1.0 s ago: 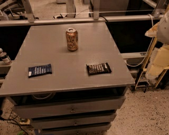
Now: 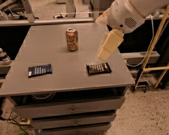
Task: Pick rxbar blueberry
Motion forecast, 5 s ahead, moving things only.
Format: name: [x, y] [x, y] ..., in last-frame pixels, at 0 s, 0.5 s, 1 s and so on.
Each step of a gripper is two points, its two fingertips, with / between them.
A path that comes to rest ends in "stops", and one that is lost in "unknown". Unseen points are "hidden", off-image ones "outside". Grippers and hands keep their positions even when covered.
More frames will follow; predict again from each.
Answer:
blue rxbar blueberry bar: [40, 71] [40, 71] [40, 71] [40, 71] [40, 71] [40, 71] [40, 71] [40, 71] [40, 71] [41, 64] [43, 57]
robot gripper: [98, 61]/[96, 22] [95, 64]/[94, 25] [81, 71]/[81, 38] [67, 78]/[67, 48] [58, 79]/[58, 50] [50, 81]/[50, 53] [45, 82]/[45, 55] [41, 80]/[42, 59] [40, 77]/[41, 61] [41, 68]/[42, 56] [42, 60]/[42, 50]

